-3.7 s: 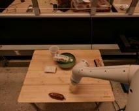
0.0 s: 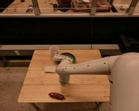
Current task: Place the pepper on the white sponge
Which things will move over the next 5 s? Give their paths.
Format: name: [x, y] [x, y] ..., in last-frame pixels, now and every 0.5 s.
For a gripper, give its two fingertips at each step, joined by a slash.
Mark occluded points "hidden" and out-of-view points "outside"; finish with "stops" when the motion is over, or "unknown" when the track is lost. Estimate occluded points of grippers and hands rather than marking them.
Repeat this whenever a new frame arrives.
dark red pepper: [57, 96] [57, 96] [57, 96] [57, 95] [56, 92] [56, 90] [55, 87] [55, 84] [55, 81] [54, 78] [54, 76]
robot's right gripper: [64, 80]/[63, 92] [63, 80]/[63, 92] [62, 83]/[62, 95] [59, 86]/[59, 100] [59, 87]/[59, 101] [58, 89]/[59, 99] [58, 88]/[58, 92] [58, 81]/[58, 85] [57, 75]/[57, 79] [50, 72]/[50, 75] [49, 70]/[49, 73]

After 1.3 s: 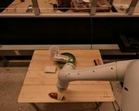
dark red pepper: [57, 96] [56, 94] [56, 91] [56, 88] [55, 85] [55, 82] [54, 80] [54, 77] [54, 74] [52, 72] [48, 72]
robot's right gripper: [59, 85]/[59, 98] [59, 87]/[59, 101] [58, 88]/[59, 101] [58, 88]/[58, 94] [57, 85]/[57, 88] [57, 76]/[57, 80] [54, 73]/[54, 76] [48, 70]/[48, 74] [54, 70]/[54, 73] [56, 70]/[56, 73] [50, 70]/[50, 73]

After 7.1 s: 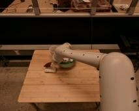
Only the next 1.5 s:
robot's right gripper: [53, 63]/[52, 66] [53, 62]/[51, 67] [53, 60]/[52, 68] [53, 60]/[52, 68]

